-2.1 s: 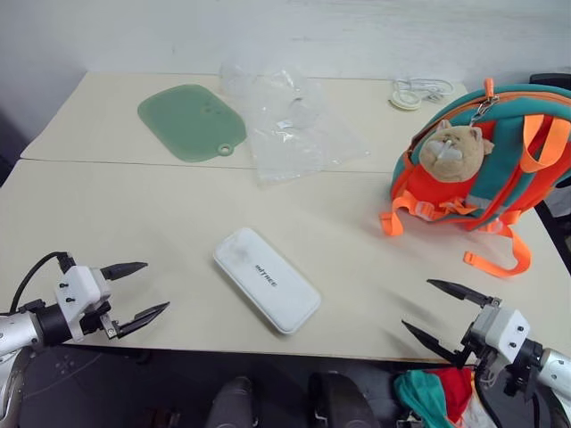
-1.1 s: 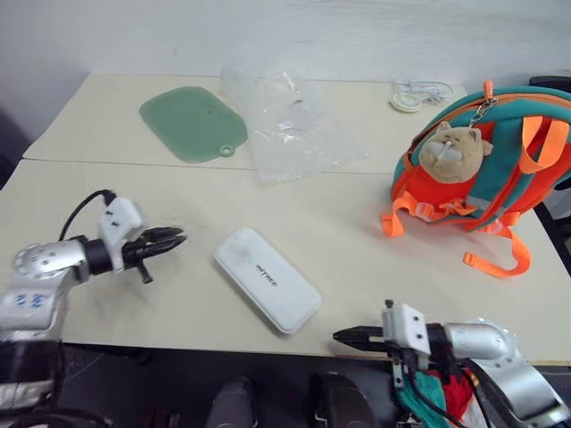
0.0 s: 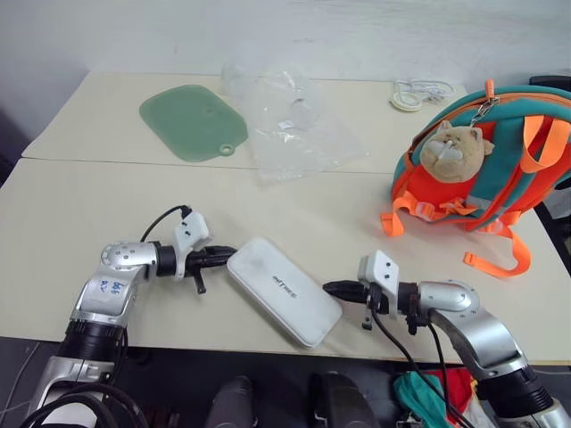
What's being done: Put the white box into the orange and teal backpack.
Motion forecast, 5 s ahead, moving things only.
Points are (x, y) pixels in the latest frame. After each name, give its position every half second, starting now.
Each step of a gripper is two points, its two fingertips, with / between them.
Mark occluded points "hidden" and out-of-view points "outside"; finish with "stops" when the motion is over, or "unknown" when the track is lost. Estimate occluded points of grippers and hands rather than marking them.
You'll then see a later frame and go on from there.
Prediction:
white box: (284, 292) (290, 298) (287, 296) (285, 283) (290, 269) (293, 266) (293, 266) (286, 262) (260, 248) (225, 225) (225, 223)
beige plush zipper charm: (453, 153) (453, 153) (453, 153) (453, 153) (453, 153) (453, 153) (453, 153) (453, 153) (453, 153) (451, 152) (430, 144)
left gripper: (237, 251)/(236, 255) (241, 253)/(241, 257) (241, 248)/(243, 252) (236, 249)/(237, 253) (230, 257)/(232, 261) (237, 261)/(241, 259) (251, 260)/(256, 248) (258, 257)/(266, 242) (236, 250)/(240, 237) (200, 233)/(202, 223) (200, 231)/(203, 221)
right gripper: (323, 285)/(323, 288) (352, 310)/(352, 312) (348, 333)/(348, 336) (336, 311)/(336, 314) (347, 283)/(347, 286) (351, 275)/(351, 278) (350, 270)/(350, 273) (359, 264)/(357, 270) (419, 254)/(406, 271) (501, 210)/(468, 233) (444, 178)/(424, 190)

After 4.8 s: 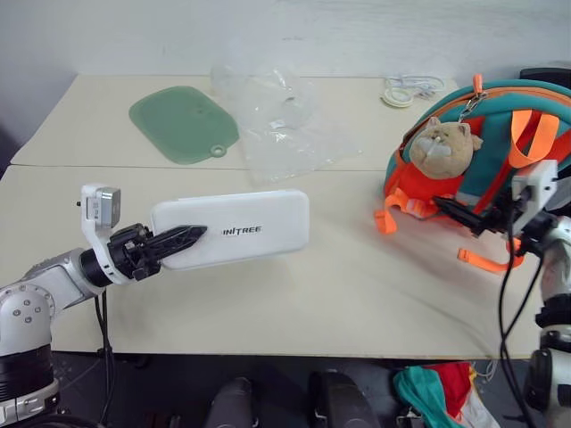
white box: (231, 229) (216, 214) (188, 198) (196, 167) (229, 175) (257, 193) (323, 187) hidden hidden hidden hidden
orange and teal backpack: (483, 154) (473, 151) (385, 169) (370, 184) (378, 192) (381, 192) (379, 192) (375, 191) (378, 189) (370, 186) (368, 184)
beige plush zipper charm: (443, 150) (410, 135) (313, 169) (313, 197) (327, 214) (329, 217) (319, 213) (315, 211) (323, 202) (275, 176) (270, 216)
left gripper: (205, 236)/(208, 227) (193, 222)/(194, 212) (169, 207)/(170, 197) (171, 183)/(172, 172) (203, 187)/(205, 180) (228, 196)/(232, 199) (299, 182)/(301, 193) (310, 164)/(310, 202) (314, 174)/(320, 215) (261, 161)/(269, 180) (257, 204)/(264, 215)
right gripper: (459, 181)/(433, 198) (421, 173)/(411, 177) (336, 209)/(335, 224) (348, 231)/(348, 246) (358, 240)/(357, 253) (353, 238)/(351, 251) (344, 238)/(343, 251) (340, 238)/(338, 249) (340, 232)/(338, 244) (339, 227)/(337, 239) (344, 224)/(342, 235)

